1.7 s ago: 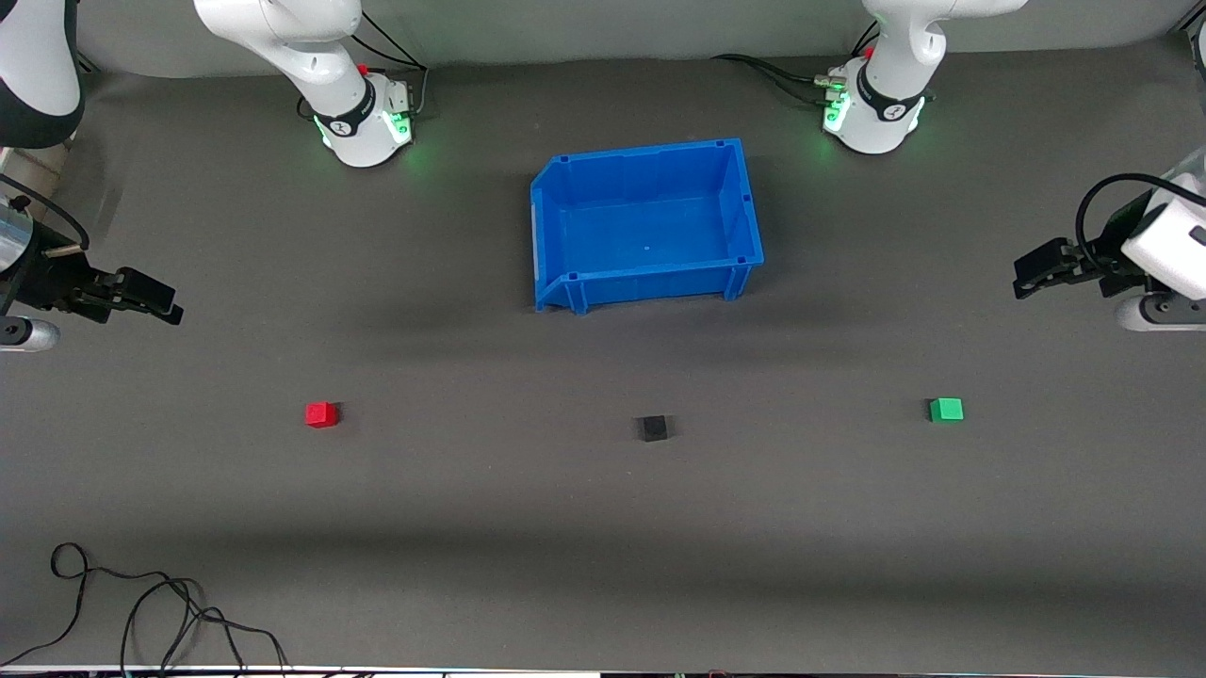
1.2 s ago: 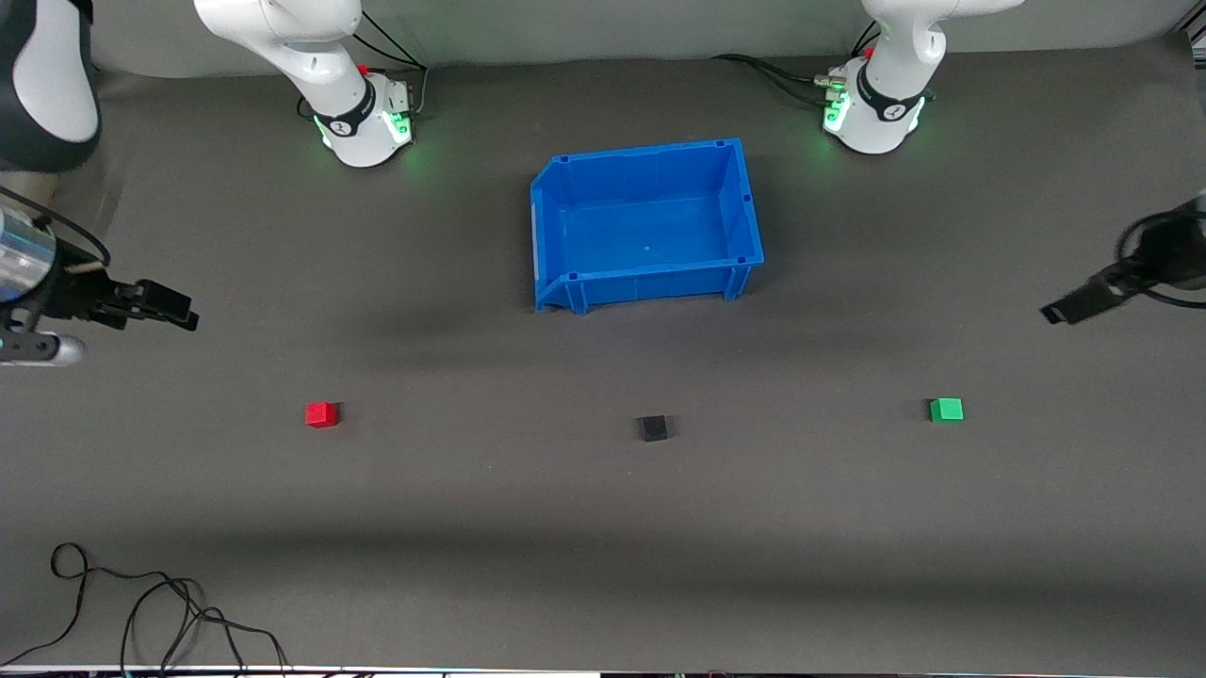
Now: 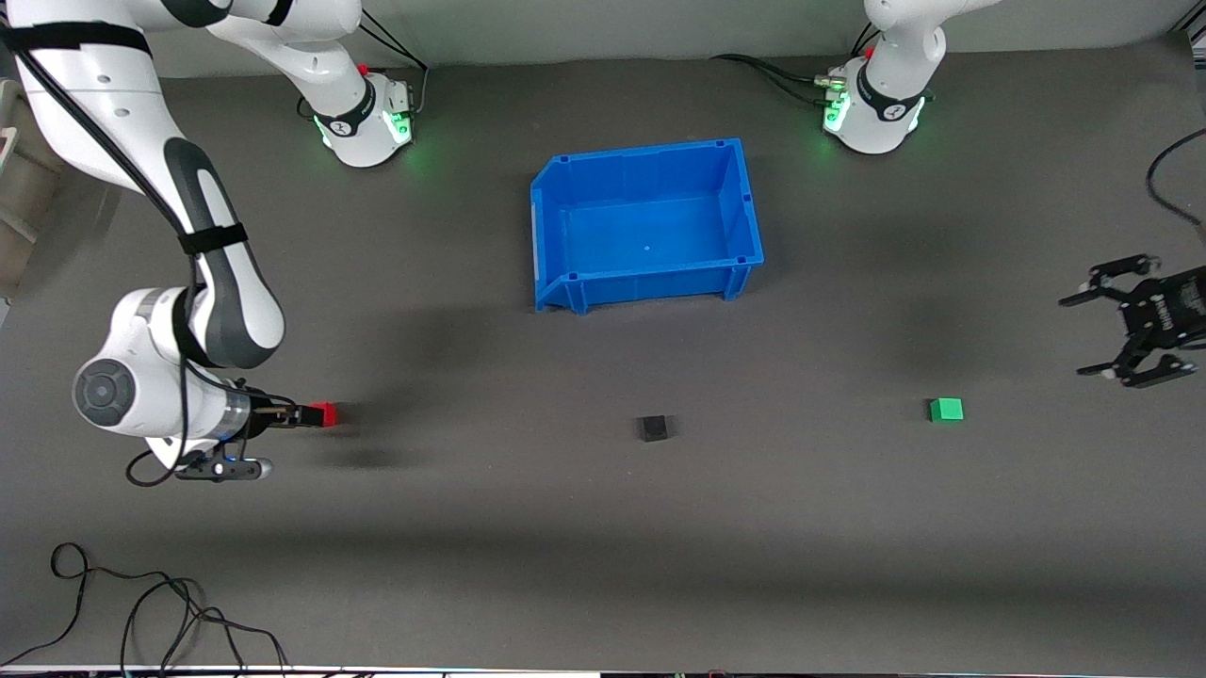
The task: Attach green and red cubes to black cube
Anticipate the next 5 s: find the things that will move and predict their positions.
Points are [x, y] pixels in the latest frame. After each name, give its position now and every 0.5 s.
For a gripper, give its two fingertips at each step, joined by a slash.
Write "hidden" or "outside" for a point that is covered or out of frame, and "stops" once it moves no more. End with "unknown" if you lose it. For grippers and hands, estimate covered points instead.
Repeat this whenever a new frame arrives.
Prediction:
red cube: [322, 414] [322, 414] [322, 414] [322, 414] [320, 414] [318, 414] [295, 414] [281, 419] [331, 422] [433, 431] [506, 441]
green cube: [946, 409] [946, 409] [946, 409] [946, 409] [946, 408] [944, 405] [950, 412] [914, 424] [803, 432] [731, 436] [702, 434]
robot's left gripper: [1080, 370]/[1064, 306] [1022, 405]/[1008, 350] [982, 420]/[973, 369] [967, 429]/[956, 380] [961, 430]/[950, 383] [951, 420]/[945, 396] [954, 424]/[949, 403] [933, 440]/[928, 417] [802, 447]/[801, 424] [731, 455]/[726, 433] [706, 447]/[701, 426]
robot's right gripper: [268, 420]/[319, 421] [291, 427]/[338, 426] [303, 421]/[345, 420] [308, 422]/[339, 421] [311, 422]/[333, 422] [311, 424]/[330, 424] [286, 422]/[303, 426] [269, 418]/[281, 432] [326, 417]/[332, 439] [428, 421]/[430, 445] [503, 430]/[501, 454]

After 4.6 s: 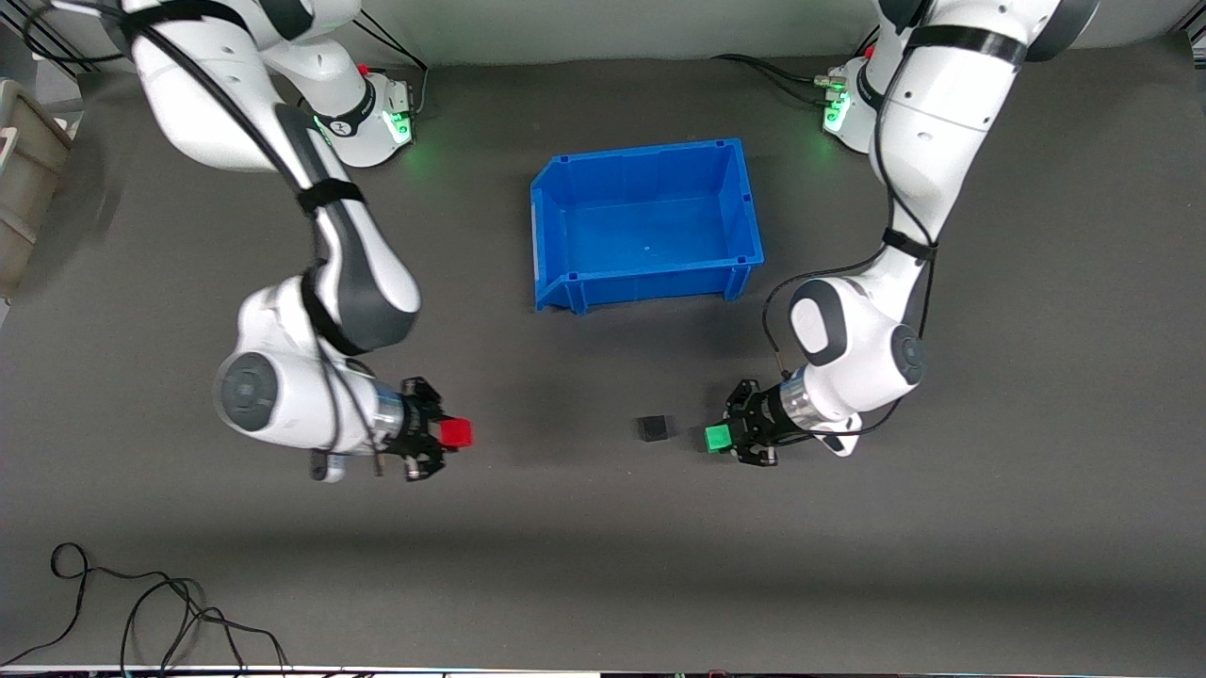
red cube: [454, 433] [518, 443] [562, 445] [586, 440] [599, 430] [605, 426] stops
green cube: [718, 437] [698, 433] [679, 427] [666, 423] [657, 419] stops
robot's left gripper: [723, 452]/[718, 430] [702, 446]/[697, 425] [681, 440]/[677, 419] [665, 431]/[661, 411] [659, 431]/[656, 410] [659, 432]/[655, 411] [656, 435]/[653, 412] [677, 458]/[669, 410] [780, 469]/[778, 415] [952, 412]/[970, 360] [1005, 343]/[1048, 303]
robot's right gripper: [448, 423]/[450, 448] [516, 430]/[513, 454] [567, 434]/[561, 456] [592, 425]/[588, 446] [597, 419]/[594, 440] [598, 417]/[596, 438] [606, 416]/[605, 436] [606, 417]/[605, 437] [589, 428]/[589, 479] [450, 402]/[467, 463] [225, 329]/[263, 380]

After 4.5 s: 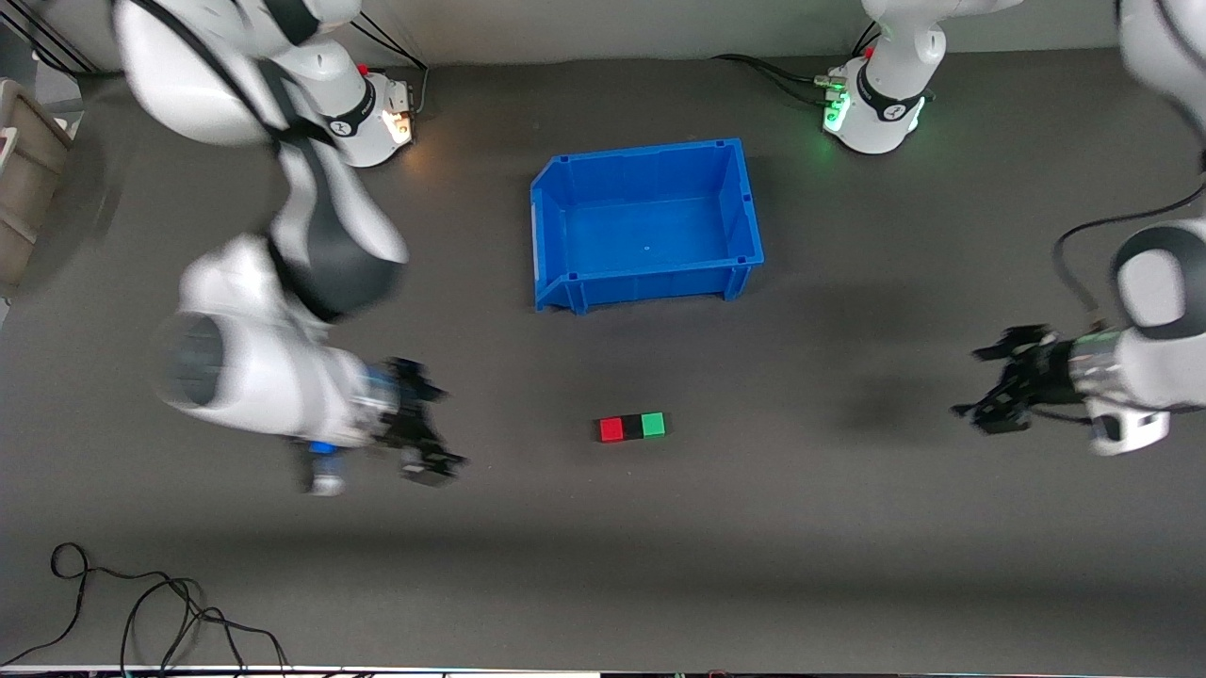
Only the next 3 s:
robot's left gripper: [959, 407]/[980, 356] [1006, 339]/[1051, 299] [1029, 288]/[1102, 281] [1013, 281]/[1091, 282] [1017, 281]/[1095, 284] stops
robot's right gripper: [436, 398]/[454, 459] [215, 327]/[253, 376] [55, 300]/[125, 309] [64, 339]/[136, 342] [91, 333]/[161, 335] [82, 331]/[154, 333] [83, 322]/[157, 323]

